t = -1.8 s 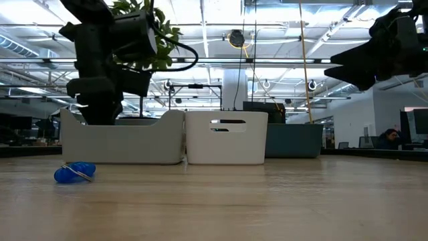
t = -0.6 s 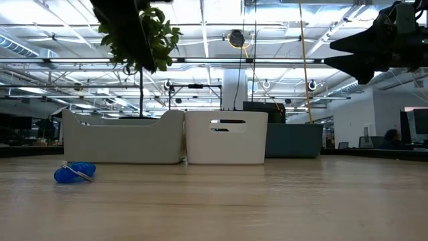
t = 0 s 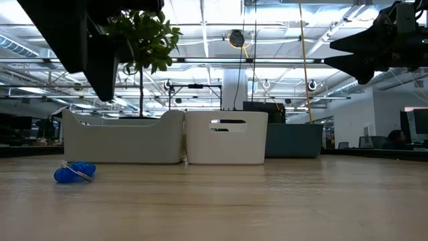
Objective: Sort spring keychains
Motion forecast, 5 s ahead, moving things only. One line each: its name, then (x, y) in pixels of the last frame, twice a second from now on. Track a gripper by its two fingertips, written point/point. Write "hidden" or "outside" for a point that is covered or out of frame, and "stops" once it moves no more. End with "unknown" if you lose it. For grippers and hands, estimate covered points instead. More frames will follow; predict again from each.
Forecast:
blue spring coil keychain: (75, 173) (75, 173) (75, 173) (75, 173) (80, 167) (92, 151) (86, 101) (68, 62) (66, 68) (87, 80) (107, 87)
robot's left gripper: (112, 101)/(83, 77) (94, 108)/(54, 94) (94, 124)/(46, 129) (117, 161)/(63, 174) (83, 173)/(53, 178) (74, 175)/(72, 175) (77, 86)/(76, 86) (49, 51)/(48, 50) (56, 69)/(55, 69) (83, 83)/(82, 83) (100, 81)/(100, 81)

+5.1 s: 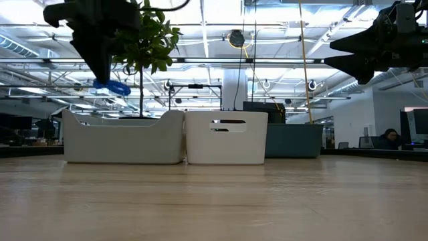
blue spring coil keychain: (112, 88) (136, 105) (139, 129) hidden hidden hidden hidden hidden hidden hidden hidden
robot's left gripper: (105, 83)/(105, 83) (130, 99)/(130, 99) (139, 124)/(139, 124) (143, 135)/(142, 136) (145, 124)/(137, 125) (120, 100)/(109, 95) (121, 90)/(117, 82) (117, 83)/(121, 76) (115, 88)/(116, 82) (117, 92)/(110, 90) (118, 85)/(113, 82)

